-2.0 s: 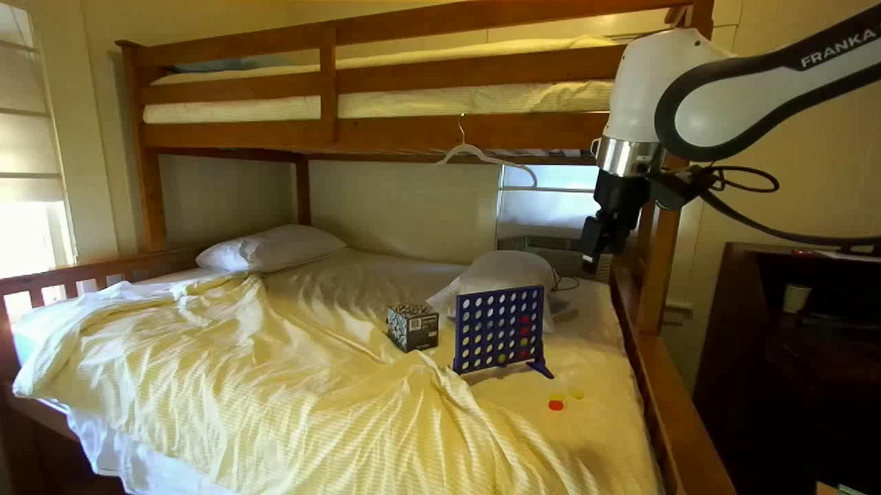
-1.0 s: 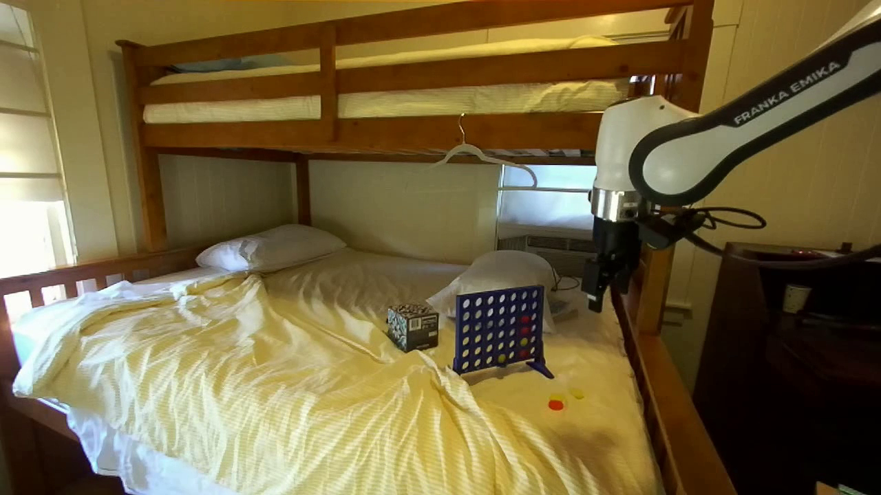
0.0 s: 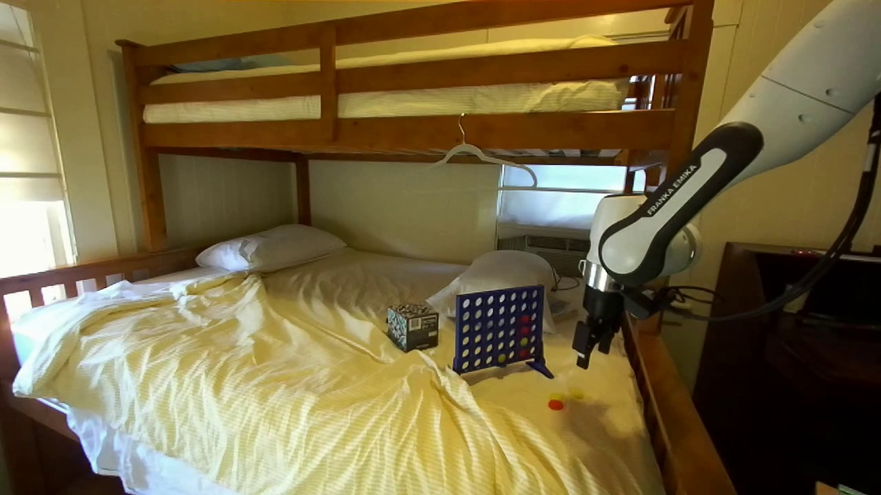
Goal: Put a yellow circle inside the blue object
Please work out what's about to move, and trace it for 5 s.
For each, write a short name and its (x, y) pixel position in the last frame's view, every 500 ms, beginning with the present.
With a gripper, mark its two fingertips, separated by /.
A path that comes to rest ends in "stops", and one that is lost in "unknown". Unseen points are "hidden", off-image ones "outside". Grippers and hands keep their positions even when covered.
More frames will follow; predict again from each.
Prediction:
gripper: (602, 352)/(583, 366) (601, 360)/(582, 373) (603, 364)/(584, 376) (602, 373)/(587, 387) (589, 379)/(578, 394) (584, 383)/(575, 397) (578, 388)/(573, 397) (572, 389)/(567, 397) (568, 393)/(566, 397) (568, 393)/(565, 398) (572, 386)/(565, 399)

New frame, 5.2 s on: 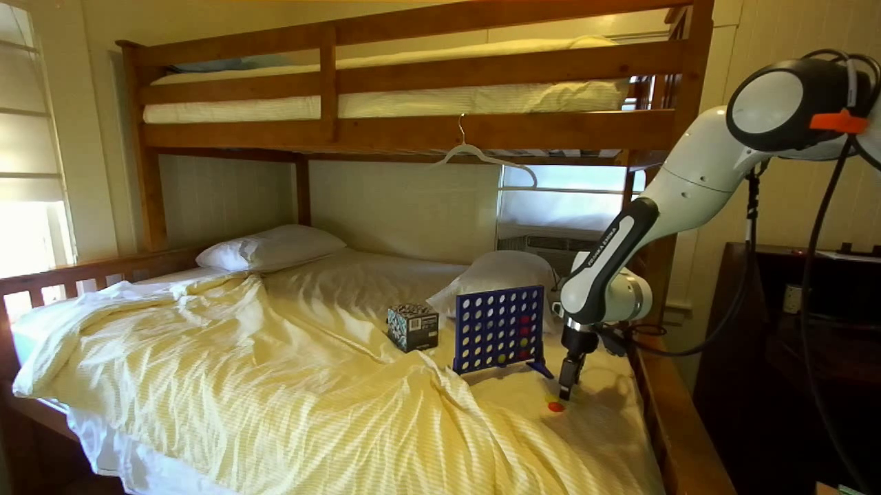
gripper: (573, 383)/(565, 398) (579, 385)/(570, 400) (576, 391)/(571, 400) (573, 396)/(572, 398) (570, 395)/(569, 397) (566, 388)/(554, 394) (562, 382)/(540, 388) (562, 386)/(539, 393) (557, 394)/(539, 400) (550, 397)/(541, 399) (548, 390)/(539, 393)

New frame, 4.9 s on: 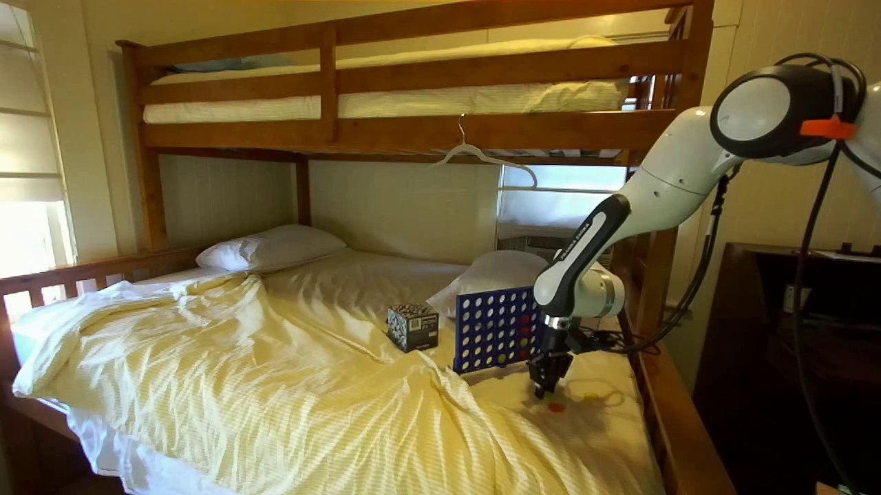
yellow disc: (548, 396) (549, 369) (540, 340) (537, 320) (541, 308) (538, 299) (533, 292) (527, 287) (524, 287) (515, 285) (509, 285)
gripper: (549, 393)/(540, 396) (549, 366)/(541, 370) (538, 334)/(530, 339) (535, 314)/(528, 317) (541, 299)/(533, 302) (538, 294)/(530, 295) (534, 286)/(525, 287) (525, 281)/(516, 282) (526, 281)/(517, 282) (517, 278)/(508, 279) (510, 277)/(501, 278)

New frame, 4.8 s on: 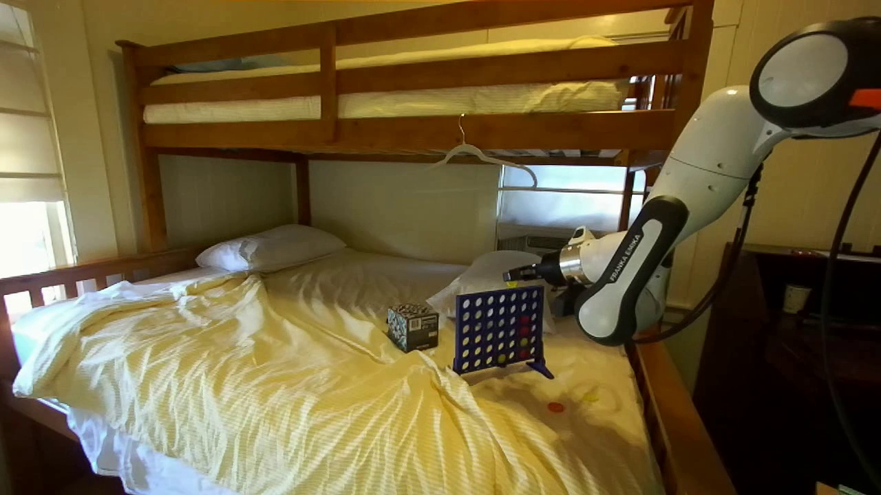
yellow disc: (511, 285) (507, 285) (507, 285) (506, 286) (504, 287) (503, 288) (502, 290) (502, 291) (501, 301) (501, 320) (501, 339)
gripper: (513, 277)/(504, 278) (508, 278)/(499, 279) (507, 278)/(499, 279) (507, 280)/(498, 281) (505, 280)/(496, 282) (503, 282)/(495, 283) (502, 284)/(493, 285) (502, 284)/(493, 286) (506, 285)/(489, 288) (511, 280)/(488, 283) (518, 278)/(496, 278)

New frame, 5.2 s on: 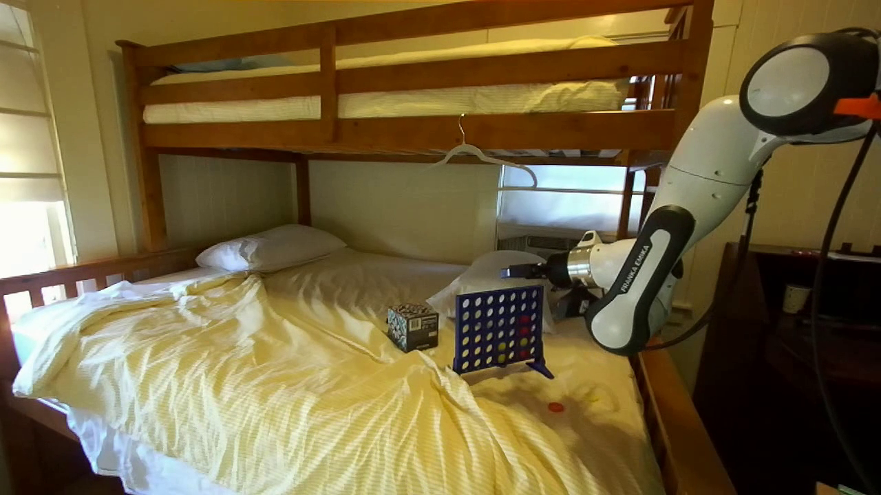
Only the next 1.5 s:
gripper: (524, 275)/(502, 274) (534, 287)/(511, 285) (549, 302)/(524, 302) (553, 314)/(528, 317)

